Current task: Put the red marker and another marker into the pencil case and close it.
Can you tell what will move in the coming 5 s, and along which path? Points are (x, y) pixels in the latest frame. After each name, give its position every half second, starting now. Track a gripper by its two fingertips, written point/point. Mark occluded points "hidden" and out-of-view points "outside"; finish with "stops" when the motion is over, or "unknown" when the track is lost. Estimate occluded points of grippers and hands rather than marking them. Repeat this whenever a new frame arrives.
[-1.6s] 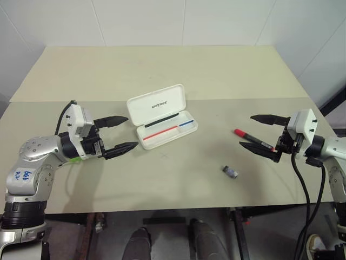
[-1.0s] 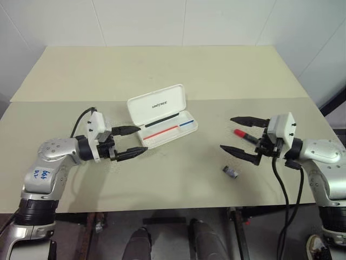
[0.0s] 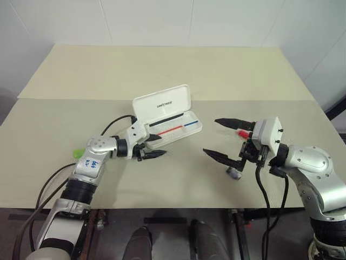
white pencil case: (167, 116) (164, 124) (161, 131) (162, 138) (164, 138) (166, 139) (170, 140) (163, 140) stops
red and black marker: (257, 142) (257, 142) (257, 142) (257, 142) (257, 142) (257, 142) (258, 142) (250, 138) (251, 138) (241, 137) (230, 136)
green highlighter: (94, 151) hidden hidden hidden hidden hidden hidden (86, 155) stops
left gripper: (162, 138)/(167, 151) (157, 147)/(160, 157) (151, 156)/(153, 162) (150, 164)/(151, 167) (147, 160)/(148, 168) (144, 157)/(145, 170) (139, 143)/(143, 167) (136, 130)/(142, 159) (134, 126)/(140, 155) (124, 127)/(131, 156) (115, 128)/(122, 156)
right gripper: (215, 120)/(203, 149) (217, 122)/(206, 151) (218, 124)/(209, 154) (220, 126)/(211, 155) (218, 126)/(209, 155) (216, 127)/(207, 155) (231, 132)/(222, 158) (260, 130)/(248, 150) (260, 131)/(250, 146) (250, 133)/(243, 145) (240, 135)/(237, 143)

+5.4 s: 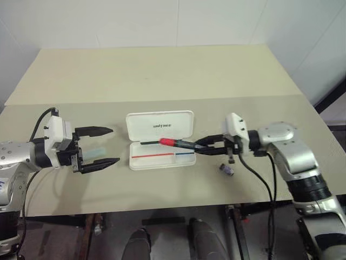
red and black marker: (183, 144) (158, 142) (158, 150) (159, 151) (160, 152) (161, 153) (161, 153) (161, 153) (162, 152) stops
green highlighter: (85, 155) (83, 157) (83, 157) (83, 156) (84, 156) (84, 156) (84, 156) (84, 156) (85, 154) (88, 145) (114, 148)
left gripper: (114, 131)/(120, 159) (117, 132)/(124, 160) (118, 133)/(125, 161) (119, 134)/(126, 162) (119, 135)/(126, 163) (106, 139)/(115, 164) (90, 141)/(98, 164) (77, 144)/(85, 164) (79, 149)/(84, 161) (82, 143)/(88, 152) (107, 145)/(111, 157)
right gripper: (195, 142)/(194, 151) (169, 139)/(170, 145) (168, 145)/(168, 152) (169, 135)/(171, 152) (170, 122)/(174, 152) (188, 114)/(186, 146) (202, 111)/(195, 140) (215, 109)/(204, 136) (219, 110)/(207, 137) (220, 113)/(208, 140) (218, 120)/(208, 146)

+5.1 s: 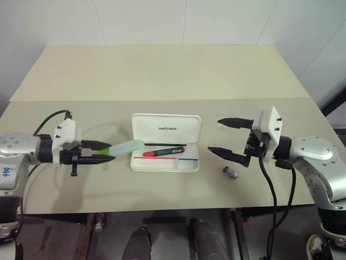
green highlighter: (119, 149) (140, 154) (153, 160) (155, 158) (157, 158) (157, 158) (158, 161) (159, 162) (159, 162) (156, 163) (153, 163)
small purple and black eraser: (230, 173) (230, 173) (230, 173) (231, 173) (232, 172) (232, 172) (232, 172) (233, 172) (232, 172) (230, 170) (227, 166)
left gripper: (112, 146)/(116, 158) (134, 149)/(136, 161) (146, 155)/(148, 166) (148, 153)/(150, 164) (151, 152)/(152, 164) (151, 151)/(153, 164) (154, 149)/(154, 169) (155, 142)/(153, 168) (150, 129)/(150, 157) (147, 131)/(146, 161) (146, 130)/(146, 160)
right gripper: (217, 121)/(208, 147) (220, 128)/(209, 154) (223, 130)/(211, 156) (225, 127)/(211, 153) (225, 126)/(211, 152) (225, 125)/(211, 151) (225, 124)/(211, 150) (228, 127)/(214, 152) (241, 146)/(227, 166) (245, 164)/(233, 178) (236, 161)/(230, 168)

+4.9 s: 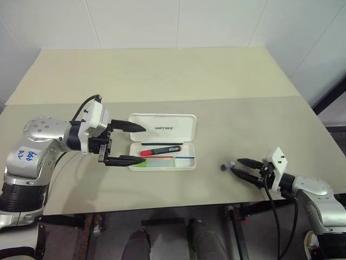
small purple and black eraser: (228, 166) (225, 166) (226, 166) (227, 166) (228, 166) (228, 166) (225, 166) (215, 158) (200, 150) (190, 157) (184, 162)
right gripper: (237, 160)/(230, 168) (230, 165)/(229, 167) (229, 162)/(228, 167) (227, 157)/(226, 167) (225, 154)/(225, 168) (220, 155)/(225, 177) (222, 161)/(224, 171) (213, 155)/(213, 162) (198, 147)/(197, 154) (190, 154)/(189, 161) (187, 159)/(185, 167)

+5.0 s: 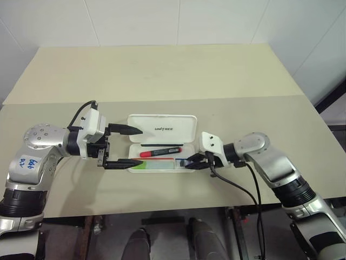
white pencil case: (163, 143) (163, 143) (167, 142) (167, 142) (167, 142) (168, 142) (169, 145) (170, 152) (170, 156) stops
red and black marker: (161, 152) (161, 153) (164, 153) (164, 153) (165, 153) (165, 152) (167, 152) (169, 153) hidden hidden hidden
green highlighter: (153, 165) (153, 165) (157, 164) (157, 164) (158, 164) (158, 164) (160, 163) (161, 163) hidden hidden hidden
small purple and black eraser: (184, 162) (187, 162) (189, 163) (189, 162) (189, 162) (190, 162) (191, 162) (192, 162) hidden hidden hidden
left gripper: (143, 133)/(143, 162) (144, 132)/(145, 162) (138, 134)/(140, 162) (130, 142)/(130, 145) (120, 117)/(121, 120) (130, 118)/(130, 120) (137, 121)/(137, 123) (141, 127)/(141, 129) (146, 157)/(146, 160) (152, 159)/(151, 161) (155, 155)/(155, 157)
right gripper: (187, 159)/(185, 167) (181, 148)/(181, 172) (210, 131)/(206, 157) (228, 127)/(221, 154) (232, 129)/(225, 157) (234, 127)/(224, 154) (233, 127)/(223, 155) (231, 128)/(222, 155) (232, 127)/(221, 154) (231, 128)/(220, 154) (227, 128)/(215, 154)

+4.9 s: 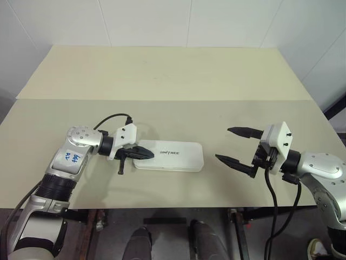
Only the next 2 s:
left gripper: (154, 154)/(154, 157) (158, 158)/(158, 161) (156, 148)/(156, 150) (142, 132)/(144, 139) (122, 123)/(129, 145)
right gripper: (227, 129)/(215, 155) (227, 126)/(215, 152) (227, 125)/(215, 151) (231, 122)/(219, 148) (240, 115)/(227, 142)

